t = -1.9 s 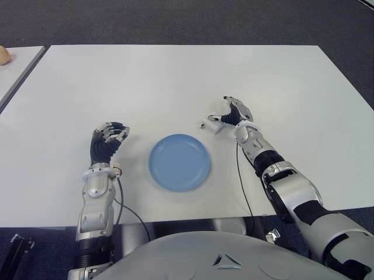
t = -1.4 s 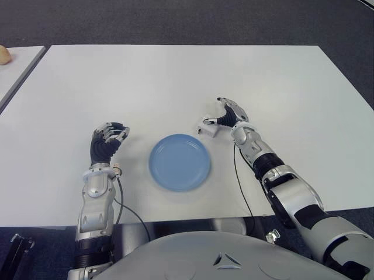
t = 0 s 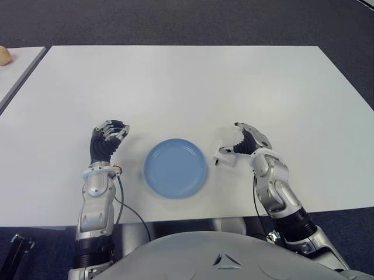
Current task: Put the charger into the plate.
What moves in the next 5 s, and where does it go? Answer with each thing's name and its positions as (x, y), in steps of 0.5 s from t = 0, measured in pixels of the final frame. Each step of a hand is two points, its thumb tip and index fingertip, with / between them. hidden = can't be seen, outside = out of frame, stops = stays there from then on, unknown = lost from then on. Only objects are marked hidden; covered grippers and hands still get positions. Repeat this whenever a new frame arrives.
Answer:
white charger: (227, 155) (230, 156) (234, 157) (238, 157) (238, 157) (238, 157) (238, 157) (237, 158) (237, 158) stops
right robot hand: (220, 150)/(236, 124) (224, 145)/(238, 121) (227, 140)/(241, 119) (231, 135)/(244, 117) (235, 141)/(248, 125) (239, 146)/(251, 133) (243, 151)/(255, 141) (244, 154)/(256, 144) (244, 157)/(256, 148) (245, 160)/(257, 151) (241, 162)/(252, 152)

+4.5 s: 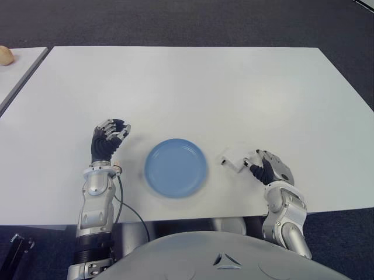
white charger: (236, 159) (234, 159) (233, 160) (231, 160) (229, 161) (226, 163) (224, 164) (224, 164) (225, 163) (228, 154) (230, 145)
left robot hand: (129, 125)/(116, 125) (129, 125)/(116, 125) (129, 125)/(116, 125) (128, 126)/(116, 125) (128, 126)/(115, 125) (127, 126)/(114, 125) (126, 126)/(114, 126) (126, 127)/(113, 126) (124, 127)/(111, 126) (122, 127)/(108, 126) (120, 127)/(107, 126)
right robot hand: (245, 160)/(257, 151) (241, 162)/(252, 152) (236, 163)/(247, 153) (231, 163)/(242, 151) (225, 165)/(236, 152) (219, 167)/(229, 153) (216, 169)/(226, 154) (216, 170)/(226, 155) (216, 169)/(227, 154) (220, 161)/(230, 145) (223, 152)/(232, 136)

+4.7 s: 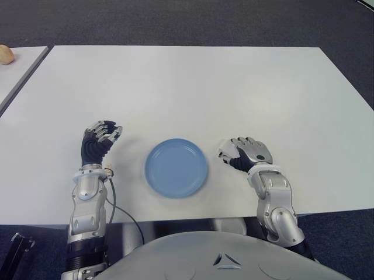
white charger: (230, 149) (230, 143) (230, 136) (230, 136) (231, 137) (231, 137) (231, 137) (231, 137) (229, 136) (226, 135) (224, 135)
right robot hand: (223, 156)/(232, 140) (223, 149)/(232, 133) (223, 142)/(231, 126) (224, 140)/(234, 124) (228, 137)/(241, 120) (233, 133)/(247, 117) (241, 130)/(256, 116) (239, 142)/(249, 129) (233, 144)/(243, 131) (227, 145)/(237, 132) (225, 147)/(234, 133)

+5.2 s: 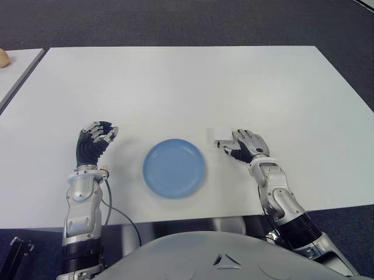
white charger: (223, 135) (216, 136) (210, 138) (205, 138) stops
right robot hand: (224, 148)/(233, 133) (217, 147)/(225, 131) (208, 141)/(218, 124) (198, 127)/(211, 109) (196, 127)/(210, 111) (190, 124)/(203, 105) (191, 135)/(205, 116) (198, 148)/(212, 130) (206, 151)/(220, 135) (215, 152)/(231, 138) (221, 150)/(238, 137)

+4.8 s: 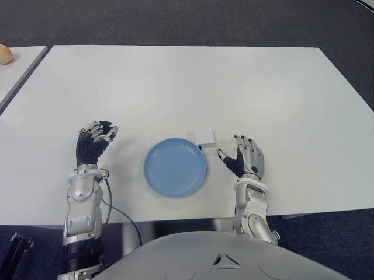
white charger: (205, 138) (205, 138) (205, 138) (205, 138) (205, 138) (204, 137) (203, 135) (204, 128) (203, 123) (209, 121) (210, 120)
right robot hand: (219, 150)/(236, 136) (226, 149)/(243, 137) (221, 141)/(236, 130) (202, 142)/(216, 121) (194, 157)/(205, 128) (193, 169)/(197, 138) (194, 170)/(192, 139) (195, 156)/(191, 129) (195, 153)/(191, 125) (203, 153)/(203, 124) (213, 149)/(214, 121)

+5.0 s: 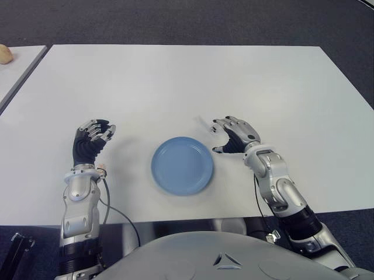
right robot hand: (213, 149)/(214, 121) (224, 157)/(225, 127) (236, 162)/(238, 133) (228, 157)/(236, 128) (212, 123)/(226, 111) (214, 108)/(230, 98) (211, 111)/(227, 102) (208, 114)/(224, 106) (204, 121)/(218, 112) (198, 124)/(215, 112) (195, 125)/(213, 111)

